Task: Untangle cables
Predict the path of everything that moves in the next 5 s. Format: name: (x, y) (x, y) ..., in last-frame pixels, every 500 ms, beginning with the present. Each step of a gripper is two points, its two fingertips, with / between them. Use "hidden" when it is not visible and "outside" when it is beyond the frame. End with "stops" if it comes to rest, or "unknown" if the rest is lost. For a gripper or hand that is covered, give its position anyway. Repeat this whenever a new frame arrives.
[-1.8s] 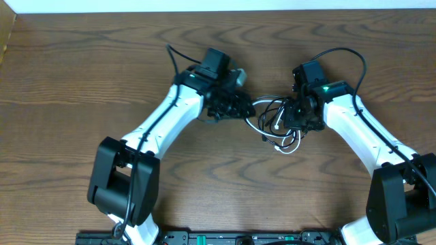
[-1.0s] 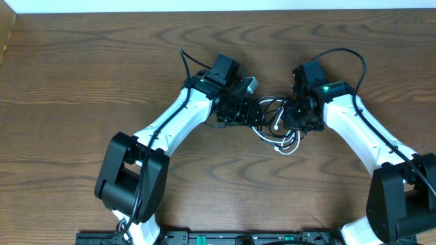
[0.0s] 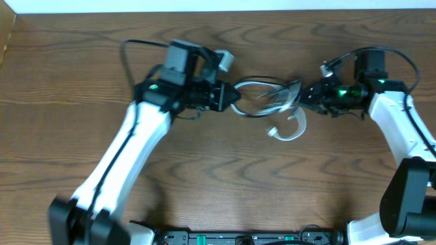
white cable: (274, 110) (235, 114) (214, 118) (222, 115) (220, 114) (221, 104) (235, 105) (268, 126) (290, 113) (288, 105) (286, 98)
long coiled black cable: (274, 97) (244, 111) (225, 115) (230, 118) (227, 123) (225, 120) (237, 121) (270, 130) (295, 116) (292, 111) (288, 106)
short black cable: (263, 97) (230, 106) (213, 109) (215, 110) (214, 111) (218, 102) (234, 104) (267, 125) (289, 116) (284, 113) (279, 110)
robot's left gripper: (238, 92)/(239, 92) (232, 88)/(233, 88) (233, 88)/(234, 88) (234, 88)/(234, 88) (234, 88)/(235, 88) (235, 82)/(236, 82) (185, 51)/(185, 51) (142, 46)/(143, 46) (171, 60)/(173, 60) (239, 80)/(251, 86) (280, 94)/(291, 102)
robot's right gripper: (295, 96)/(299, 100) (293, 93)/(305, 101) (256, 92)/(267, 97) (235, 95)/(244, 100) (229, 116)/(237, 120) (218, 131)/(225, 133) (240, 128)/(240, 128) (292, 127)/(292, 127) (302, 103)/(302, 103) (301, 84)/(301, 84) (297, 87)/(297, 87)

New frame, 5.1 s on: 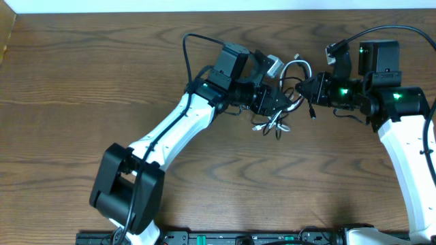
white cable: (286, 96) (283, 99) (280, 102) (273, 102) (262, 102) (252, 101) (259, 96) (270, 90) (287, 92) (309, 100) (294, 108)
long coiled black cable: (287, 105) (286, 105) (285, 105) (278, 104) (267, 102) (256, 99) (255, 95) (257, 90) (263, 91) (275, 98) (269, 114)
short black cable: (278, 109) (272, 106) (265, 103) (259, 99) (252, 94) (245, 89) (237, 82) (228, 74) (219, 70) (208, 79) (219, 111)
robot's left gripper: (282, 94)/(293, 103) (294, 108)/(297, 110) (256, 91)/(257, 91) (231, 68)/(232, 68) (240, 65)/(241, 66) (251, 63)/(252, 63) (260, 53)/(261, 53) (227, 43)/(228, 43) (189, 41)/(190, 41) (153, 55)/(154, 55) (191, 87)/(197, 87)
robot's right gripper: (297, 87)/(297, 87) (298, 89)/(298, 89) (324, 107)/(324, 107) (315, 118)/(325, 121) (280, 91)/(299, 93) (248, 75)/(266, 75) (255, 79)/(273, 87) (290, 105)/(290, 105) (331, 120)/(331, 120) (352, 123)/(352, 123) (337, 120)/(356, 127)

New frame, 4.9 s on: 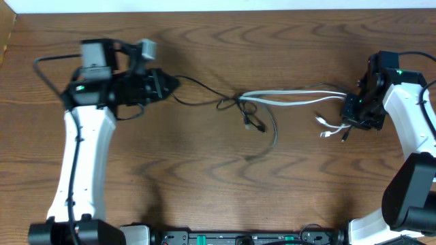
white cable: (303, 105) (260, 120) (260, 120) (262, 122) (266, 123) (268, 113) (254, 83) (233, 75) (211, 81) (211, 83) (195, 66)
long coiled black cable: (272, 111) (255, 126) (255, 126) (258, 127) (263, 128) (266, 124) (260, 120) (256, 111) (257, 98) (270, 94) (238, 104)
short black cable: (217, 102) (230, 146) (230, 146) (232, 148) (237, 149) (245, 127) (247, 78) (226, 77) (206, 85) (210, 91) (190, 83)
robot's left gripper: (181, 82)/(183, 82) (215, 96)/(231, 99) (214, 108)/(228, 111) (215, 108)/(228, 113) (236, 116)/(237, 116) (253, 85)/(254, 85) (247, 46)/(248, 46) (226, 38)/(227, 38) (164, 66)/(165, 65) (170, 80)/(172, 79) (168, 21)/(169, 21)
robot's right gripper: (343, 121)/(352, 125) (332, 117)/(354, 124) (331, 114)/(353, 122) (330, 116)/(353, 123) (330, 116)/(353, 124) (295, 96)/(312, 96) (254, 101)/(268, 98) (245, 115)/(245, 115) (281, 79)/(281, 79) (322, 60)/(322, 60) (347, 104)/(360, 110)

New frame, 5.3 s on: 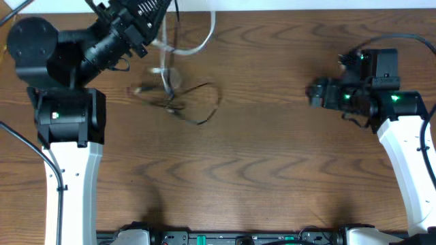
white cable: (178, 41) (180, 64) (198, 71) (220, 71) (242, 70) (314, 74) (405, 67) stops
long coiled black cable: (185, 102) (162, 135) (162, 140) stops
short black cable: (168, 68) (165, 136) (171, 153) stops
robot's left gripper: outside outside outside (206, 11)/(206, 10) (218, 30)/(229, 9) (196, 61)/(225, 54) (191, 74)/(222, 72) (192, 75)/(221, 73) (160, 103)/(191, 103) (181, 138)/(198, 135) (184, 144)/(198, 140)
robot's right gripper: (304, 88)/(332, 92) (232, 93)/(247, 78) (223, 74)/(228, 54) (198, 98)/(197, 75) (223, 75)/(223, 75) (337, 34)/(337, 34) (428, 28)/(428, 28) (396, 57)/(428, 69) (369, 55)/(399, 66) (342, 59)/(367, 64) (328, 61)/(350, 64)

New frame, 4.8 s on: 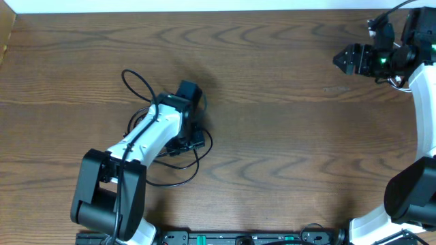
long coiled black cable: (162, 140) (162, 140) (164, 139) (228, 108) (254, 107) (237, 116) (231, 117) (228, 117) (274, 91) (342, 77) (367, 77)
short black cable: (170, 156) (170, 156) (171, 154) (215, 76) (217, 58) (193, 63) (170, 62) (153, 59) (127, 57) (80, 91) (100, 110)
robot's left gripper: (183, 149)/(199, 145) (187, 146)/(194, 143) (193, 140)/(194, 140) (206, 53)/(208, 53) (188, 14)/(190, 14) outside outside (94, 5)/(95, 5) (38, 22)/(39, 21) outside (85, 38)/(86, 37)
robot's right gripper: (334, 60)/(356, 64) (324, 62)/(345, 65) (307, 70)/(328, 71) (287, 78)/(307, 75) (268, 68)/(279, 61) (257, 82)/(275, 80) (217, 122)/(233, 111) (208, 138)/(209, 137) (274, 84)/(274, 84) (368, 72)/(368, 72) outside

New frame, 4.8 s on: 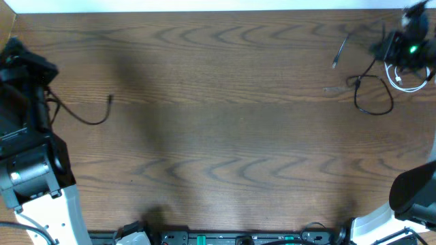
long coiled black cable: (367, 77) hidden hidden hidden (431, 112) hidden hidden hidden hidden (433, 114) hidden
short black cable: (68, 109) (136, 111) (185, 112) (192, 112) (202, 107) (230, 92) (242, 86) (239, 88) (235, 87) (236, 85) (312, 44)
robot's left gripper: (16, 39)/(17, 38) (146, 52)/(148, 51) (196, 62)/(197, 62) (201, 63)/(203, 63) (201, 64)/(203, 64) (229, 53)/(230, 54) (233, 25)/(234, 26) (229, 30)/(229, 30) (227, 29)/(227, 30) (222, 30)/(223, 32) (215, 55)/(225, 59)
robot's right gripper: (373, 45)/(373, 45) outside outside outside outside (389, 28)/(407, 37) (288, 44)/(300, 31) (296, 32)/(299, 17) (277, 65)/(275, 46) (260, 56)/(260, 56) outside

